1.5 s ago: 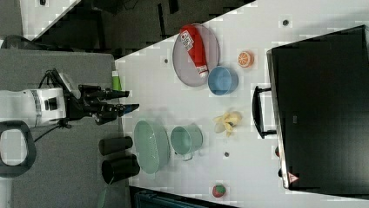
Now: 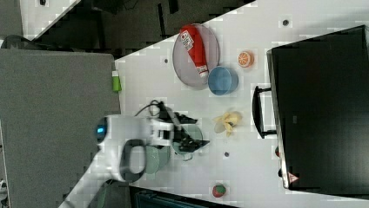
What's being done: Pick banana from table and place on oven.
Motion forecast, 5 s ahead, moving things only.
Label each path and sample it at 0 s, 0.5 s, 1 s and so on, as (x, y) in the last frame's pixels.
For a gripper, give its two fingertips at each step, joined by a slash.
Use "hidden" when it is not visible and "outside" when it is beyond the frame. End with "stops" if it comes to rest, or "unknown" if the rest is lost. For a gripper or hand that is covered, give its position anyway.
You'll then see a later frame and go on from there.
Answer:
peeled plush banana: (228, 122) (226, 121) (225, 120) (224, 120) (208, 117) (191, 115) (180, 113) (234, 115) (288, 117) (307, 113) (307, 113)
black robot gripper: (198, 121)/(210, 141) (204, 119)/(214, 136) (210, 118)/(217, 130) (217, 117)/(221, 124) (200, 114)/(205, 123) (183, 110)/(188, 121) (171, 108)/(176, 120) (223, 111)/(232, 125) (275, 114)/(288, 129) (286, 109)/(305, 132) (210, 92)/(231, 112)

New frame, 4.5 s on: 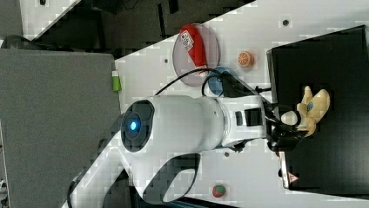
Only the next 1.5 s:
black robot gripper: (289, 109)/(308, 133) (213, 93)/(234, 113) (146, 86)/(166, 105) (103, 112)/(119, 133)

